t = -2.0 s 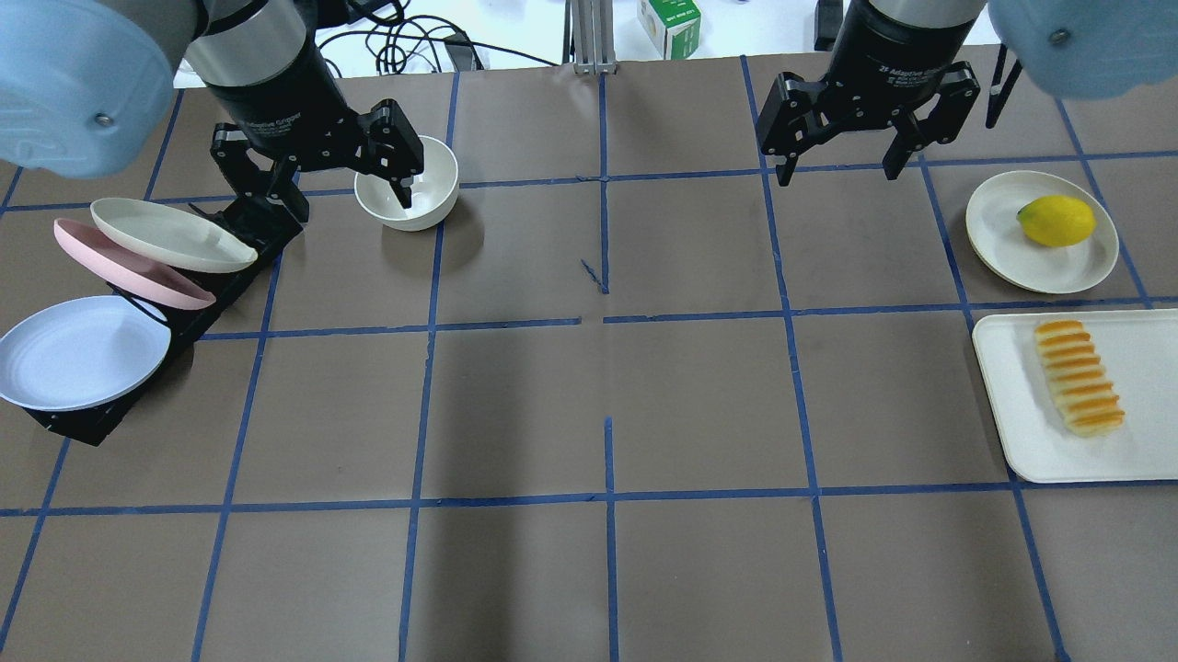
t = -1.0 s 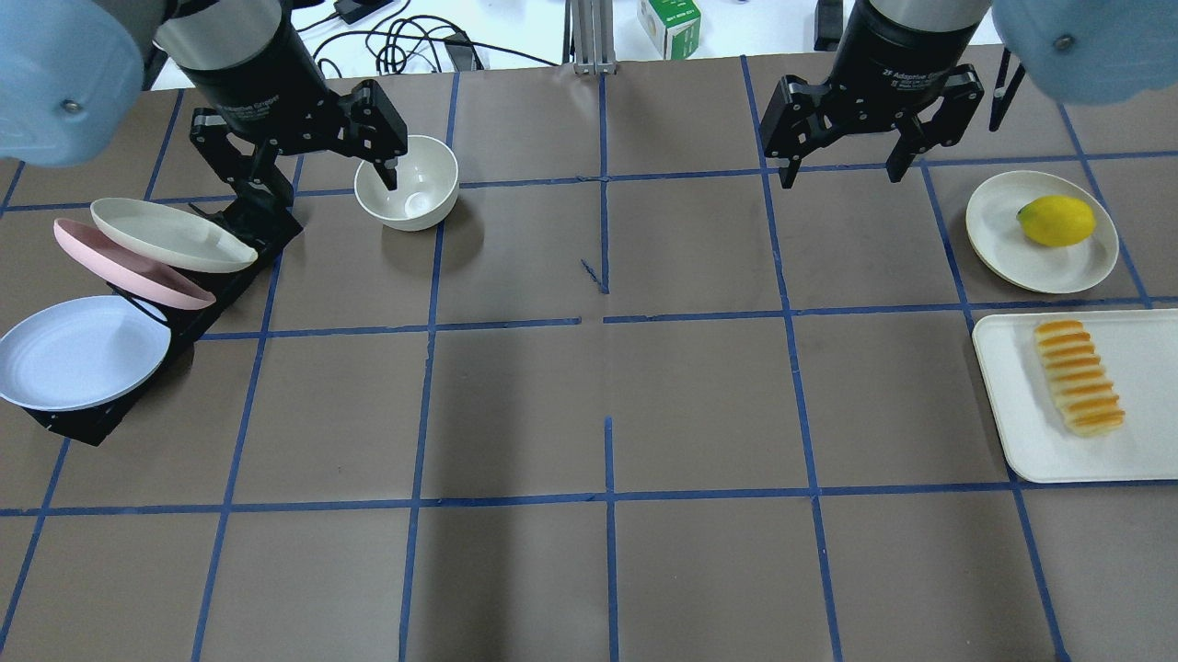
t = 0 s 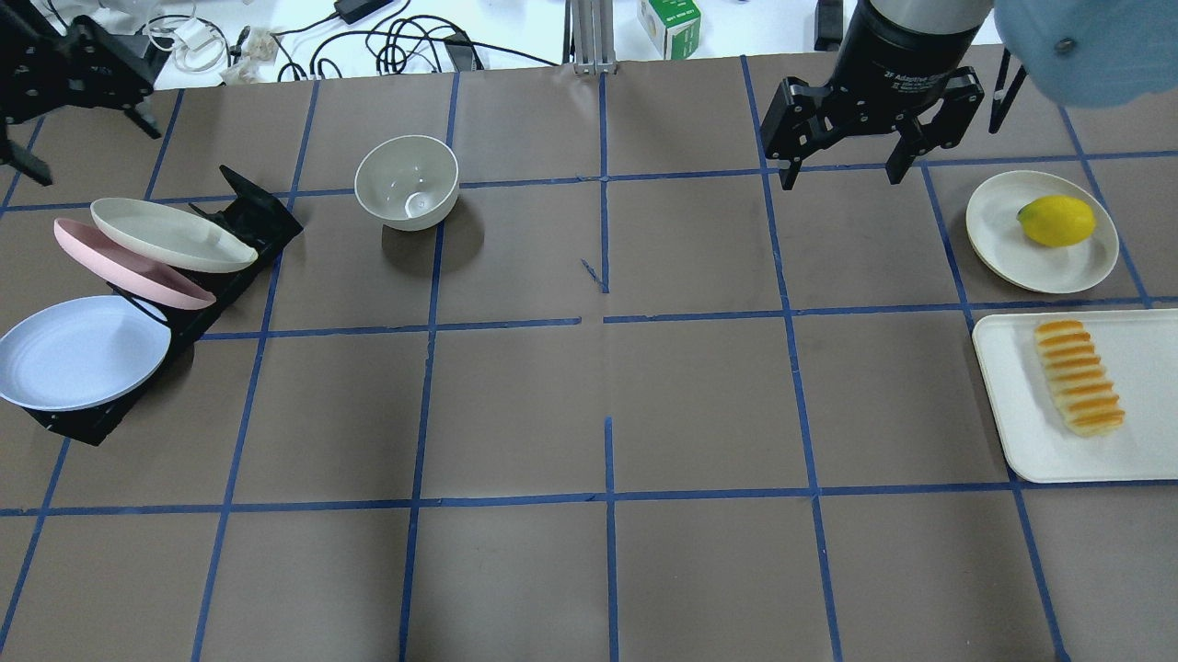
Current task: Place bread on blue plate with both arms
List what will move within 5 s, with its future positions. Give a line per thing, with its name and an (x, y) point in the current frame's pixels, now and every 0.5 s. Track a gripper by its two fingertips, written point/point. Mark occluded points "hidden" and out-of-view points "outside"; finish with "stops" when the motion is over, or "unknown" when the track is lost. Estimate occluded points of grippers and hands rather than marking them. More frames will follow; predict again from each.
blue plate: (83, 351) (83, 351) (83, 351) (83, 351) (83, 351) (80, 355) (70, 368) (55, 365) (35, 366) (57, 369) (194, 261)
robot's left gripper: (41, 181)/(141, 136) outside outside outside outside outside/(3, 401) outside outside outside outside (88, 314)/(88, 314)
robot's right gripper: (788, 182)/(887, 177) (796, 179)/(894, 175) (797, 180)/(895, 177) (824, 187)/(915, 181) (911, 204)/(999, 202) (978, 220)/(1065, 219) (1057, 288)/(1138, 286) (1062, 356)/(1138, 358) (1053, 381)/(1124, 386) (1050, 383)/(1118, 385) (1060, 384)/(1110, 385)

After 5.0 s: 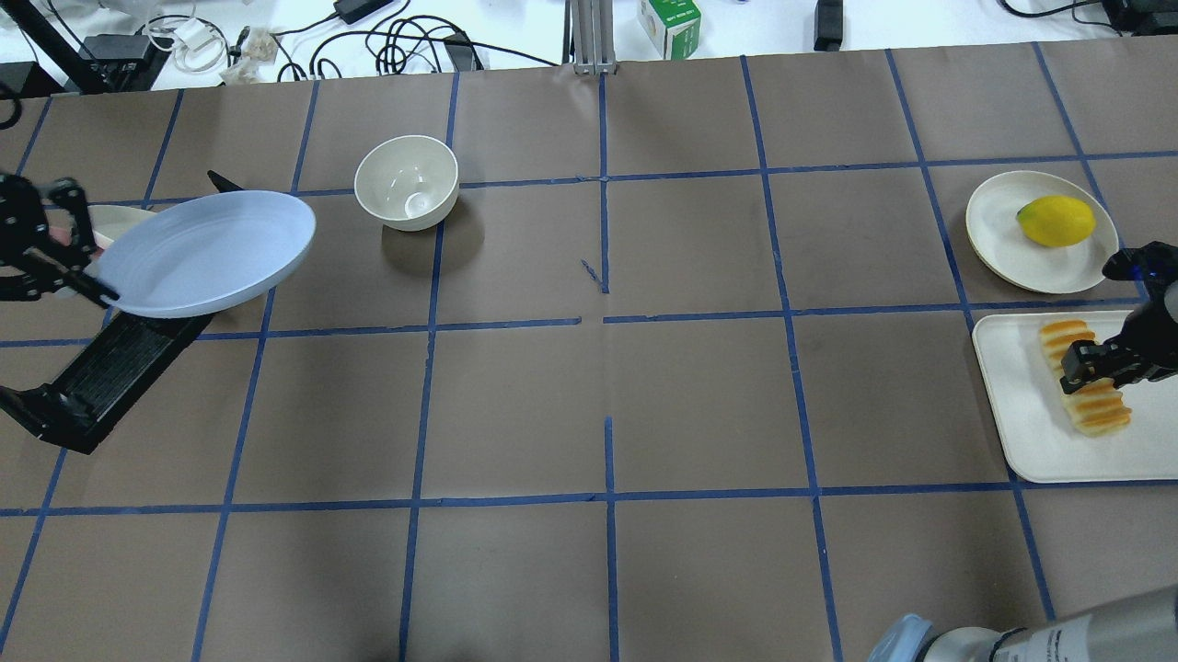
blue plate: (202, 254) (425, 226) (551, 260) (585, 302) (589, 312) (593, 321) stops
ridged golden bread: (1086, 377) (1103, 353) (1106, 302) (1032, 266) (888, 265) (743, 263) (678, 280) (649, 305) (620, 330) stops
robot's left gripper: (105, 307)/(105, 307) (367, 241)/(367, 241) (502, 309)/(502, 309) (544, 351)/(544, 351) (534, 339)/(554, 314) (450, 267)/(505, 211) (358, 237)/(434, 183) (286, 238)/(385, 208) (306, 218)/(402, 200) (331, 194)/(423, 182) (334, 196)/(425, 184)
robot's right gripper: (1062, 385)/(1109, 386) (1100, 377)/(1111, 377) (1103, 320)/(1114, 318) (1071, 260)/(1080, 259) (930, 261)/(939, 261) (734, 266)/(742, 267) (615, 295)/(623, 296) (594, 327)/(608, 330) (578, 307)/(641, 323) (653, 233)/(727, 245) (762, 177)/(853, 178)

